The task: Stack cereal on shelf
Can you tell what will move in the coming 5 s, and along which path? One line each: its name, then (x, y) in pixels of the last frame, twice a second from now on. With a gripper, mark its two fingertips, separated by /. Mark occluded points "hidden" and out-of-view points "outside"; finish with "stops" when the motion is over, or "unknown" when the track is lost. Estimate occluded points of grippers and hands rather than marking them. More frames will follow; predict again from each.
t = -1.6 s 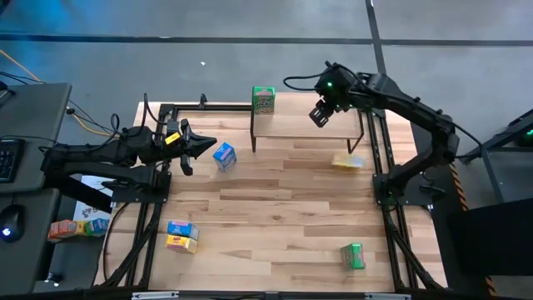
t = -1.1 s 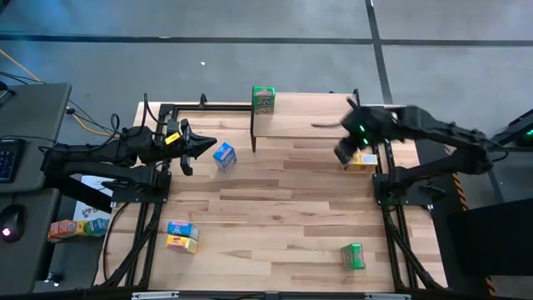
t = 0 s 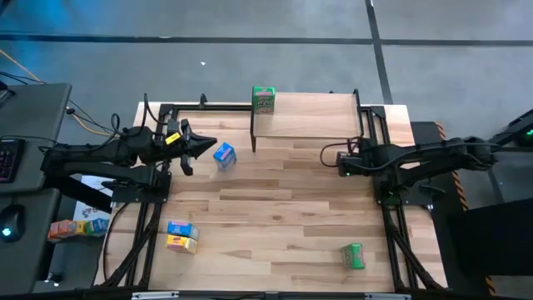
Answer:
yellow cereal box: hidden hidden hidden (301, 188) (301, 188) (301, 188) (298, 187) (293, 185) (287, 184) stops
robot's left gripper: (217, 140)/(217, 140) (221, 142)/(221, 142) (222, 143)/(222, 143) (242, 163)/(242, 163) (278, 188)/(278, 188) (286, 187)/(286, 187) (285, 187)/(285, 187) (275, 189)/(275, 189) (260, 189)/(260, 189) (246, 170)/(246, 170) (234, 153)/(234, 153)
robot's right gripper: (354, 159)/(354, 159) (345, 162)/(345, 162) (309, 180)/(309, 180) (295, 187)/(295, 187) (330, 184)/(330, 184) (321, 189)/(321, 189) (313, 187)/(313, 187) (302, 181)/(302, 181) (297, 170)/(297, 170) (284, 157)/(287, 151) (281, 181)/(281, 162)

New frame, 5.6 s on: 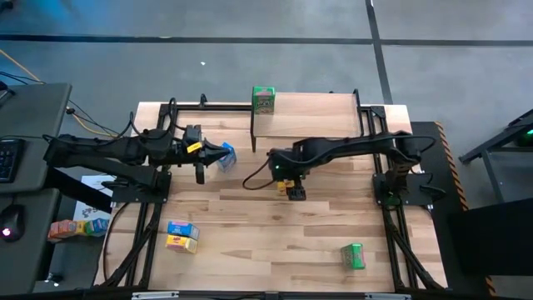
yellow cereal box: (287, 185) (287, 184) (290, 173) (292, 151) (293, 127) (293, 103) stops
robot's left gripper: (230, 151)/(230, 151) (230, 151)/(230, 151) (224, 151)/(224, 151) (216, 142)/(216, 142) (216, 142)/(216, 142) (216, 142)/(216, 142) (216, 142)/(216, 142) (216, 142)/(216, 142) (216, 142)/(216, 142) (216, 142)/(216, 142) (210, 143)/(210, 143)
robot's right gripper: (289, 191)/(287, 174) (287, 190)/(287, 178) (294, 190)/(294, 186) (295, 116)/(297, 110) (295, 107)/(297, 102) (295, 108)/(297, 103) (293, 110)/(294, 105) (292, 109)/(293, 101) (293, 108)/(294, 95) (294, 106)/(296, 93) (300, 104)/(305, 92)

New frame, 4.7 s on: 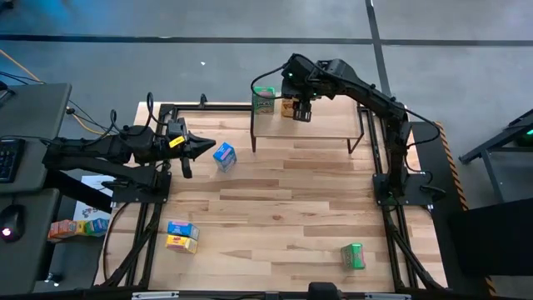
green cereal box: (352, 256) (352, 256) (352, 256) (352, 256) (352, 256) (352, 256) (352, 256) (352, 256) hidden hidden (288, 198)
robot's left gripper: (216, 142)/(216, 142) (198, 147)/(198, 147) (177, 142)/(177, 142) (197, 150)/(197, 150) stops
robot's right gripper: (296, 103)/(298, 91) (299, 117)/(304, 106) (302, 163)/(306, 152) (318, 186)/(323, 175) (320, 199)/(325, 192) (355, 247)/(368, 246) (354, 256)/(367, 255) (349, 256)/(362, 255) (348, 252)/(360, 251) (345, 252)/(350, 250) (283, 181)/(285, 179)

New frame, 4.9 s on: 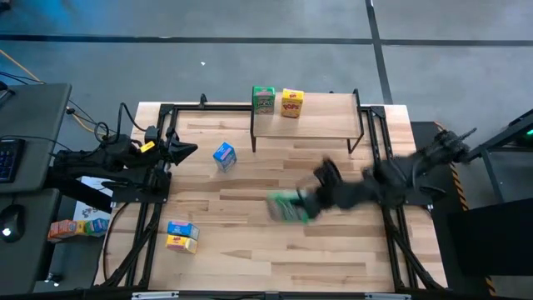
green cereal box: (288, 207) (289, 163) (288, 127) (286, 124) (284, 122) (284, 121) (283, 120) (278, 117) (272, 114) stops
robot's right gripper: (294, 202)/(297, 200) (277, 122)/(280, 118) (286, 125)/(290, 122) (283, 121)/(287, 118) (281, 118)/(284, 115) (281, 119)/(285, 115) (281, 118)/(288, 112) (270, 111)/(278, 104) (279, 113)/(285, 104) (279, 131)/(279, 130) (278, 129)/(278, 129)

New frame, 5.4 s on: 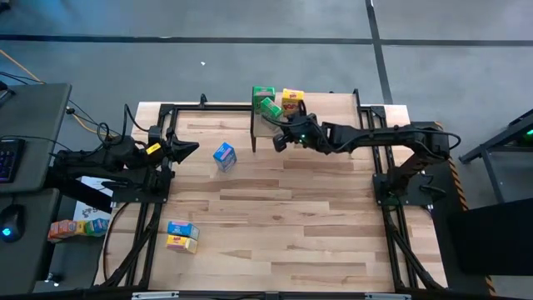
robot's left gripper: (200, 145)/(200, 145) (200, 144)/(200, 144) (200, 144)/(200, 144) (199, 143)/(199, 143) (199, 143)/(199, 143) (199, 143)/(199, 143) (199, 143)/(199, 143) (199, 142)/(199, 142) (199, 142)/(199, 142) (199, 143)/(199, 143) (201, 133)/(202, 136)
robot's right gripper: (280, 125)/(280, 125) (280, 116)/(280, 116) (281, 127)/(281, 127) (277, 124)/(277, 124) (277, 119)/(277, 119) (283, 124)/(283, 124) (282, 115)/(282, 115) (278, 114)/(278, 114) (278, 116)/(278, 116) (288, 138)/(288, 138) (291, 147)/(291, 147)

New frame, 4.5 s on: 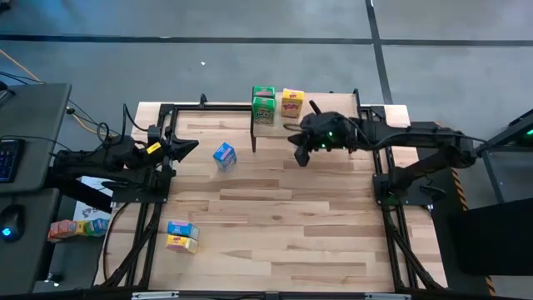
blue cereal box: (225, 157) (225, 157) (225, 157) (225, 157) (225, 157) (225, 157) (228, 158) (246, 166) (267, 174) (281, 175) (288, 173)
robot's left gripper: (199, 143)/(199, 143) (201, 133)/(202, 136) (212, 146)/(219, 155) (214, 141)/(225, 148) (217, 148)/(228, 154) (218, 152)/(229, 160) (222, 156)/(227, 160) (238, 162)/(241, 167) (266, 169)/(268, 176) (278, 175)/(279, 182) (281, 169)/(281, 177)
robot's right gripper: (288, 138)/(288, 138) (291, 147)/(291, 147) (311, 132)/(311, 132) (316, 132)/(316, 132) (316, 132)/(316, 131) (316, 131)/(316, 131) (316, 131)/(316, 131) (304, 148)/(306, 144) (284, 180)/(282, 165) (289, 186)/(286, 169) (289, 185)/(288, 173)

